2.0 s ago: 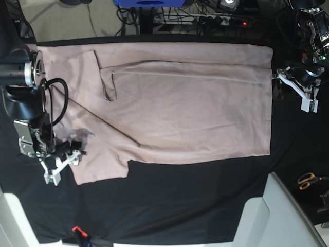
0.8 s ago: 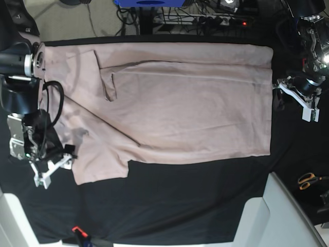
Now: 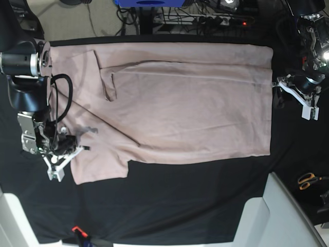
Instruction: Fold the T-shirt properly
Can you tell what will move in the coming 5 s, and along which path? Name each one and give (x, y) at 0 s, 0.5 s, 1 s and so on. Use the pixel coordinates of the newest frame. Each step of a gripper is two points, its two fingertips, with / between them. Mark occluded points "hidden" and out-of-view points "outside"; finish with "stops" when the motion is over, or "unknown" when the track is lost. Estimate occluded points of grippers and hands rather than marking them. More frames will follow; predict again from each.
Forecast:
pale pink T-shirt: (153, 106) (152, 108) (152, 108) (152, 108) (152, 108) (151, 107) (151, 106) (150, 104) (149, 100) stops
robot's left gripper: (288, 108)/(276, 107) (288, 113)/(276, 112) (272, 144)/(254, 146) (280, 142)/(258, 148) (271, 137)/(248, 140) (260, 130)/(260, 130) (259, 117)/(258, 117) (261, 112)/(260, 112) (292, 115)/(279, 116) (282, 122)/(259, 126) (263, 129)/(262, 129)
robot's right gripper: (75, 154)/(75, 154) (70, 173)/(69, 173) (71, 169)/(70, 169) stops

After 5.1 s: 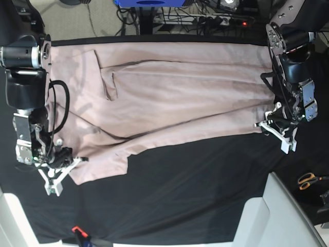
pale pink T-shirt: (149, 101) (151, 105) (151, 107) (151, 109) (150, 108) (150, 102) (149, 95) (148, 91) (148, 88) stops
robot's left gripper: (263, 130)/(262, 130) (271, 148)/(270, 148) (269, 168)/(269, 168) (270, 165)/(270, 166) (271, 160)/(270, 160) (261, 140)/(260, 140) (263, 124)/(263, 124) (265, 115)/(264, 114) (265, 108)/(264, 108) stops
robot's right gripper: (72, 169)/(71, 168) (71, 177)/(71, 177) (64, 188)/(63, 188) (63, 195)/(63, 195) (68, 172)/(67, 172) (68, 158)/(67, 158) (56, 133)/(55, 133) (57, 111)/(56, 111) (59, 103)/(59, 103) (62, 93)/(61, 93) (62, 93)/(62, 93)

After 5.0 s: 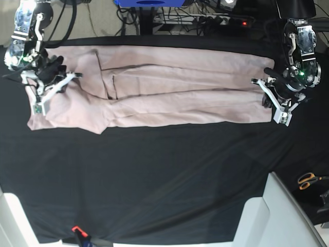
robot's left gripper: (265, 106)/(265, 105) (265, 106)/(265, 106) (266, 106)/(265, 106) (269, 103)/(268, 102) (262, 102)/(262, 102) (262, 102)/(262, 102) (262, 102)/(262, 101) (263, 98)/(262, 98) (264, 98)/(263, 98) (263, 94)/(263, 94) (263, 95)/(263, 94)
robot's right gripper: (62, 93)/(62, 93) (54, 96)/(53, 96) (59, 86)/(58, 86) (55, 82)/(54, 81) (55, 77)/(55, 77) (59, 73)/(58, 73) (63, 75)/(49, 72) (45, 102)/(43, 102) (40, 109)/(39, 109) (33, 119)/(32, 119) (23, 135)/(22, 135)

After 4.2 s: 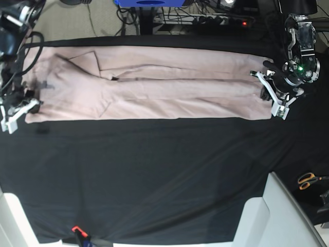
pale pink T-shirt: (147, 84) (147, 84) (147, 84) (147, 84) (147, 84) (147, 84) (147, 84) (136, 84) (123, 84) (118, 84) (114, 84)
robot's left gripper: (264, 98)/(263, 98) (263, 94)/(263, 94) (264, 95)/(264, 95) (278, 108)/(251, 96) (295, 79)/(274, 79) (276, 86)/(257, 88) (263, 94)/(259, 95) (262, 107)/(261, 107) (196, 91)/(194, 90) (164, 91)/(162, 91) (144, 98)/(142, 97)
robot's right gripper: (35, 113)/(35, 113) (29, 123)/(28, 123) (21, 133)/(20, 133) (33, 119)/(32, 119) (43, 96)/(42, 96) (43, 93)/(42, 92) stops

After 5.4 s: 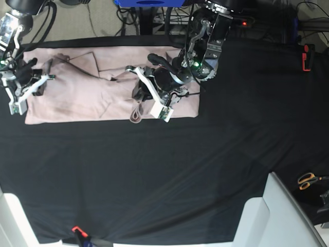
pale pink T-shirt: (112, 84) (111, 84) (111, 84) (111, 84) (111, 84) (111, 84) (112, 84) (114, 84) (126, 84) (137, 84) (145, 84)
robot's left gripper: (136, 98)/(134, 97) (135, 100)/(134, 100) (117, 98)/(99, 86) (135, 115)/(127, 110) (262, 83)/(262, 83) (266, 74)/(266, 74) (265, 68)/(264, 68) (265, 66)/(265, 66) (279, 63)/(279, 63) (284, 57)/(284, 56) (284, 56)/(284, 56)
robot's right gripper: (41, 97)/(40, 97) (41, 99)/(40, 99) (40, 99)/(39, 99) (38, 105)/(37, 105) (16, 108)/(6, 97) (18, 95)/(13, 79) (48, 95)/(40, 85) (48, 85)/(48, 85) (53, 100)/(52, 100) (101, 94)/(99, 94) (146, 89)/(145, 90)

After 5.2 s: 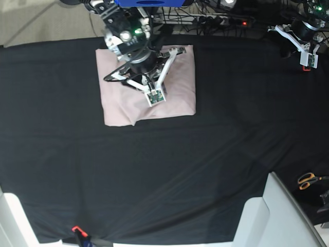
robot's left gripper: (284, 56)/(284, 56) (283, 53)/(283, 53) (283, 53)/(282, 52) (283, 53)/(282, 53) (283, 53)/(282, 53) (281, 52)/(281, 52) (282, 51)/(282, 51) (282, 50)/(282, 50) (282, 51)/(282, 51) (283, 55)/(283, 54) (263, 67)/(263, 67)
robot's right gripper: (157, 86)/(156, 86) (169, 86)/(168, 87) (169, 75)/(168, 76) (169, 83)/(167, 83) (190, 79)/(172, 88) (214, 93)/(193, 106) (135, 83)/(134, 83) (165, 100)/(164, 100) (178, 125)/(177, 125) (165, 75)/(164, 75) (162, 70)/(162, 70)

